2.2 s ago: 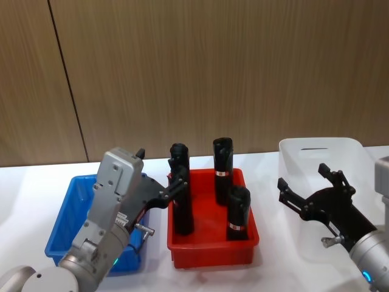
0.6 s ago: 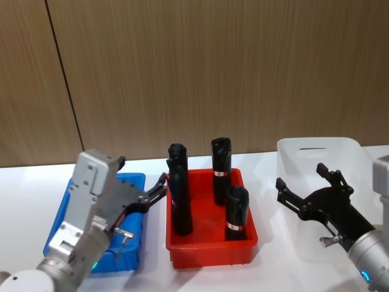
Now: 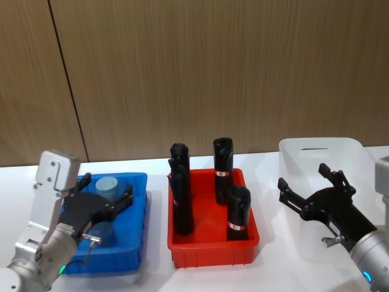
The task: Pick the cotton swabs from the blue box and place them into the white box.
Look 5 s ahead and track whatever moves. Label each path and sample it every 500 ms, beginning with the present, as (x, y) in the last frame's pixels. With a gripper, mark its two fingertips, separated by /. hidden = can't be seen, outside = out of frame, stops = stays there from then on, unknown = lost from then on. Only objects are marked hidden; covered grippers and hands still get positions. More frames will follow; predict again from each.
cotton swab jar with blue lid: (101, 226) (101, 226) (101, 226) (101, 226) (101, 226) (101, 226) (100, 225) (98, 224) (106, 209) (113, 193) (132, 188)
robot's left gripper: (88, 180)/(126, 192) (69, 195)/(107, 202) (69, 207)/(105, 212) (76, 218)/(110, 221) (79, 222)/(112, 226) (81, 219)/(114, 223) (85, 218)/(113, 222) (87, 217)/(108, 220) (85, 199)/(107, 204) (96, 180)/(118, 187) (118, 175)/(139, 186)

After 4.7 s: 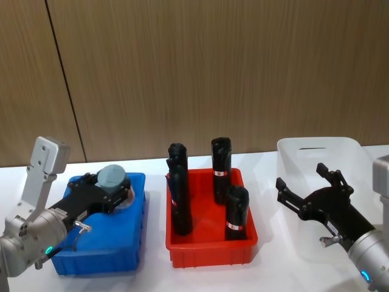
cotton swab jar with blue lid: (116, 187) (142, 189) (168, 197) (180, 205) (183, 211) (185, 215) stops
robot's left gripper: (103, 177)/(125, 186) (130, 176)/(149, 189) (158, 182)/(174, 199) (176, 192)/(189, 212) (177, 197)/(189, 217) stops
robot's right gripper: (279, 180)/(318, 166) (279, 180)/(318, 166) (279, 180)/(318, 165) (279, 180)/(318, 166) (279, 180)/(318, 165) (273, 187)/(311, 168) (256, 204)/(289, 177) (240, 228)/(265, 193) (220, 248)/(237, 207) (203, 248)/(218, 206) (192, 245)/(206, 204)

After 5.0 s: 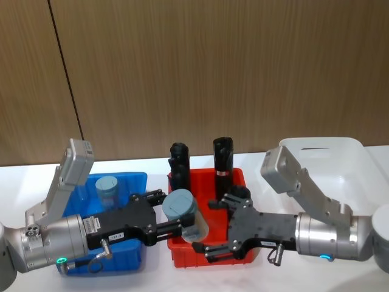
cotton swab jar with blue lid: (184, 216) (184, 216) (184, 216) (184, 216) (186, 216) (187, 216) (229, 195) (271, 175) (310, 161) (325, 166) (342, 211)
robot's right gripper: (192, 245)/(206, 204) (184, 245)/(198, 204) (180, 243)/(194, 203) (179, 238)/(190, 207) (178, 236)/(187, 211) (182, 235)/(191, 210) (208, 223)/(218, 200) (260, 193)/(273, 174) (303, 172)/(318, 156) (318, 176)/(334, 162) (318, 185)/(342, 166)

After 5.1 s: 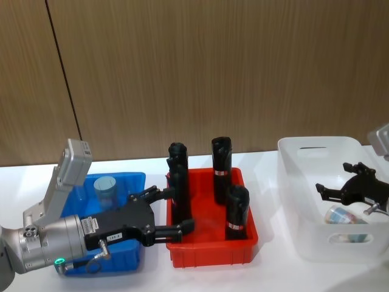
robot's left gripper: (173, 194)/(192, 225) (173, 191)/(195, 221) (170, 184)/(197, 211) (164, 176)/(195, 201) (156, 167)/(190, 189) (145, 158)/(183, 178) (140, 155)/(180, 173) stops
robot's right gripper: (318, 185)/(343, 165) (307, 186)/(335, 166) (292, 186)/(322, 166) (282, 183)/(316, 166) (279, 180)/(318, 165) (279, 180)/(319, 165) (279, 180)/(319, 165) (277, 181)/(316, 167) (262, 192)/(297, 175) (243, 202)/(274, 184) (232, 206)/(260, 188)

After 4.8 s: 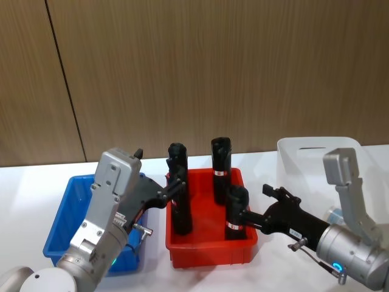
black roll of garbage bags: (238, 213) (238, 213) (238, 213) (237, 213) (242, 196) (251, 167) (269, 150) (300, 150) (331, 150) (332, 174) (332, 181)
robot's right gripper: (235, 205)/(264, 187) (229, 206)/(257, 189) (223, 205)/(250, 189) (220, 204)/(241, 192) (223, 194)/(235, 187) (231, 157)/(242, 150) (270, 112)/(281, 106) (312, 102)/(324, 97) (325, 126)/(337, 122) (324, 149)/(337, 145) (316, 153)/(343, 146)

